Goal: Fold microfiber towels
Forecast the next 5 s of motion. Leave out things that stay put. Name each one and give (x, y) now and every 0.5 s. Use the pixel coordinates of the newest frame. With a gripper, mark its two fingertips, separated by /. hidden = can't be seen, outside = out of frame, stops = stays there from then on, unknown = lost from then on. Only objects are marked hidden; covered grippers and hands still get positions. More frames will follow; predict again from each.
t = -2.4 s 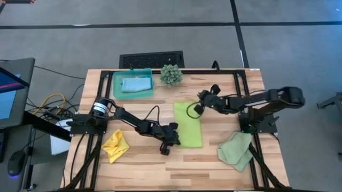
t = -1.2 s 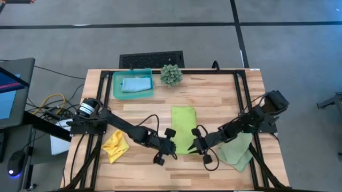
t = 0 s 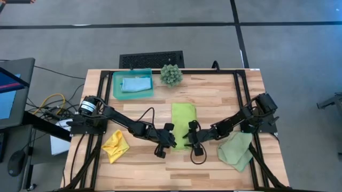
robot's right gripper: (185, 145)/(183, 137) (184, 142)/(182, 134) (183, 141)/(182, 133) (183, 141)/(182, 133) (183, 141)/(182, 133) (183, 141)/(182, 133) (184, 144)/(183, 136) (184, 152)/(182, 143) (183, 147)/(182, 142) (184, 143)/(184, 140) (189, 145)/(189, 141)

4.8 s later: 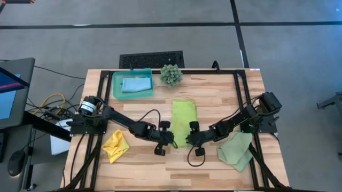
lime green towel: (185, 124) (189, 133) (192, 139) (192, 139) (192, 139) (192, 141) (190, 150) (189, 153) (189, 149) (189, 146) (190, 143)
robot's left gripper: (172, 141)/(172, 141) (171, 152)/(171, 152) (168, 162)/(168, 162) (168, 162)/(168, 162) (169, 162)/(169, 162) (172, 156)/(172, 156) (179, 143)/(179, 143) (181, 146)/(181, 146) (177, 145)/(177, 145) (172, 141)/(172, 141) (174, 146)/(174, 146)
robot's right gripper: (188, 143)/(187, 139) (193, 151)/(192, 148) (202, 161)/(202, 159) (199, 160)/(198, 158) (191, 167)/(189, 160) (193, 164)/(193, 161) (193, 172)/(193, 172) (191, 168)/(191, 168) (184, 147)/(184, 146) (184, 139)/(184, 138) (184, 134)/(185, 134)

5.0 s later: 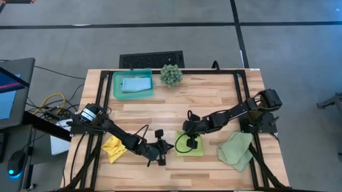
lime green towel: (190, 143) (190, 143) (189, 143) (189, 143) (189, 143) (189, 144) (190, 146) (191, 147) stops
robot's left gripper: (174, 146)/(174, 146) (177, 150)/(177, 150) (178, 149)/(178, 149) (179, 150)/(179, 150) (186, 150)/(186, 150) (180, 135)/(180, 135) (181, 141)/(181, 141) (181, 139)/(181, 139) (182, 144)/(182, 144) (183, 150)/(183, 150) (178, 148)/(178, 148)
robot's right gripper: (184, 134)/(185, 134) (185, 136)/(186, 133) (191, 137)/(191, 132) (194, 129)/(194, 128) (193, 138)/(193, 137) (195, 149)/(195, 148) (190, 163)/(188, 158) (188, 158)/(187, 153) (189, 162)/(188, 161) (189, 159)/(189, 158) (186, 150)/(186, 149)

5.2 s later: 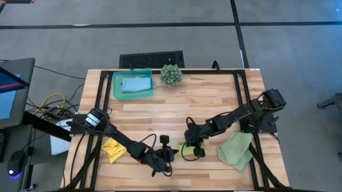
lime green towel: (191, 148) (191, 145) (191, 143) (190, 141) (188, 141) (187, 140) (188, 139) (189, 140) (180, 148) (176, 129) (155, 89)
robot's left gripper: (178, 150)/(178, 150) (181, 147)/(181, 147) (180, 144)/(180, 144) (181, 135)/(181, 135) (185, 137)/(185, 137) (187, 130)/(188, 138) (187, 130)/(187, 138) (185, 139)/(185, 141) (180, 144)/(180, 144) (177, 125)/(177, 125) (160, 88)/(160, 88)
robot's right gripper: (187, 146)/(187, 146) (185, 142)/(185, 141) (186, 130)/(187, 125) (194, 137)/(194, 134) (193, 137)/(194, 135) (202, 138)/(202, 134) (205, 151)/(204, 147) (207, 154)/(206, 150) stops

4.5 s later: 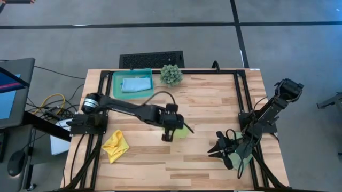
lime green towel: (176, 129) (155, 89) (144, 78) (140, 86) (139, 90) stops
robot's left gripper: (177, 125)/(177, 125) (160, 88)/(160, 88) (139, 66)/(139, 66) (141, 89)/(141, 89) (140, 88)/(141, 90) (143, 81)/(144, 85) (146, 86)/(147, 88) (145, 88)/(146, 91) (143, 89)/(143, 89) (146, 88)/(146, 88) (144, 83)/(146, 87)
robot's right gripper: (209, 156)/(208, 152) (208, 155)/(208, 151) (205, 145)/(205, 141) (203, 138)/(203, 134) stops

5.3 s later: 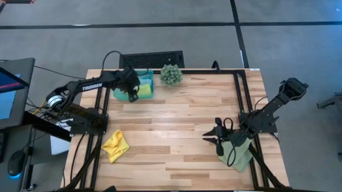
yellow towel: (115, 146) (115, 146) (115, 146) (115, 146) (115, 146) (115, 146) (115, 146) (115, 146) (135, 137) (155, 128) (158, 128)
robot's left gripper: (135, 87)/(137, 92) (134, 91)/(134, 91) (142, 82)/(143, 84) (150, 87)/(151, 89) (148, 88)/(148, 89) (135, 124)/(136, 126) (111, 140)/(113, 141) (111, 133)/(117, 135) (138, 128)/(138, 128) (147, 116)/(147, 116) (153, 135)/(153, 135)
robot's right gripper: (203, 139)/(203, 135) (203, 139)/(203, 135) (203, 139)/(203, 135) (203, 140)/(203, 136) (203, 139)/(203, 135) (203, 139)/(203, 135) (203, 139)/(203, 135) (203, 139)/(203, 135) (203, 138)/(203, 134) (202, 137)/(203, 133) (182, 135)/(182, 129)

